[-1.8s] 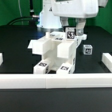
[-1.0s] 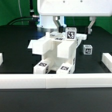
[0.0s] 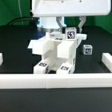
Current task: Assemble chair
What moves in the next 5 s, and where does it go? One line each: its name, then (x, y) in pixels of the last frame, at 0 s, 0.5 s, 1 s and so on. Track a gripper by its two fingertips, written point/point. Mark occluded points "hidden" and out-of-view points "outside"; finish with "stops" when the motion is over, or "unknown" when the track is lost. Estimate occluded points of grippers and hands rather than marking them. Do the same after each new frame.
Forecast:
white chair assembly: (59, 52) (59, 52) (60, 52) (61, 51) (62, 51) (62, 51) (61, 51) (61, 51) (60, 51) stops
white cube nut with tags: (71, 34) (70, 34) (71, 34) (73, 35) (74, 35) (74, 35) (73, 35) (73, 35) (72, 35) (71, 35) (71, 35)
gripper: (65, 33)/(76, 33) (65, 33)/(75, 34) (67, 33)/(75, 34) (67, 33)/(76, 35) (65, 32)/(83, 34) (64, 33)/(87, 33) (62, 36)/(84, 34) (66, 36)/(77, 35) (66, 36)/(76, 35) (67, 35)/(77, 35) (69, 35)/(77, 36)

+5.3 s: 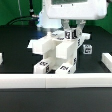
white chair assembly: (60, 51) (60, 51) (60, 51) (60, 51) (60, 51) (60, 51) (58, 51) (55, 51) (54, 51) stops
white cube nut with tags: (71, 35) (72, 34) (72, 35) (72, 35) (72, 35) (72, 35) (71, 35) (66, 35) (63, 35) (62, 35) (61, 35)
gripper: (70, 35)/(77, 36) (72, 36)/(76, 37) (66, 35)/(81, 37) (62, 36)/(84, 36) (61, 36)/(84, 35) (58, 37)/(80, 35) (65, 36)/(74, 36) (63, 37)/(72, 37) (60, 39)/(67, 40) (59, 39)/(64, 40) (59, 38)/(64, 40)

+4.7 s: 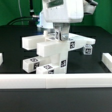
white chair assembly: (54, 52) (53, 52) (53, 52) (53, 52) (53, 52) (53, 52) (53, 51) (52, 52) (53, 51) (58, 51) (60, 50)
white cube nut with tags: (61, 35) (60, 36) (60, 36) (60, 36) (60, 36) (59, 36) (57, 36) (55, 36) (54, 36) (55, 36) (55, 36)
gripper: (60, 39)/(63, 40) (58, 37)/(68, 39) (54, 38)/(72, 38) (48, 36)/(72, 36) (49, 36)/(73, 36) (51, 37)/(72, 36) (53, 36)/(63, 36) (52, 37)/(62, 37) (52, 37)/(59, 38) (54, 36)/(58, 38) (56, 37)/(57, 39)

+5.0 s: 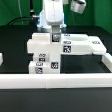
white cube nut with tags: (55, 36) (56, 37) (56, 37) (56, 37) (55, 37) (54, 37) stops
gripper: (56, 37)/(57, 39) (53, 36)/(60, 40) (47, 35)/(67, 37) (43, 37)/(68, 37) (49, 37)/(62, 37) (48, 37)/(58, 37) (48, 37)/(58, 38) (54, 27)/(76, 27) (55, 27)/(77, 27) (77, 27)/(97, 27) (77, 30)/(97, 29)

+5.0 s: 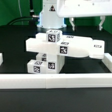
white cube nut with tags: hidden hidden hidden hidden hidden hidden hidden hidden (82, 26) (77, 21) (72, 18)
gripper: (77, 30)/(97, 29) (79, 44)/(97, 44) (80, 45)/(97, 46) (81, 45)/(99, 45) (80, 45)/(98, 46) (80, 49)/(96, 50) (84, 50)/(92, 51) (84, 43)/(92, 43) (76, 25)/(84, 25) (74, 24)/(83, 23) (69, 18)/(78, 17)

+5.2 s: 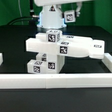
white cube nut with tags: (70, 16) (61, 16) (61, 18) (61, 20) (62, 22) (61, 24) (61, 25) (60, 26) (60, 27) (59, 28) (59, 29)
gripper: (65, 18)/(74, 17) (57, 17)/(66, 16) (55, 20)/(64, 19) (56, 22)/(66, 21) (56, 23)/(65, 23) (55, 27)/(64, 26) (55, 27)/(64, 26) (55, 27)/(64, 27) (54, 29)/(63, 28) (53, 30)/(62, 30) (53, 30)/(62, 30)

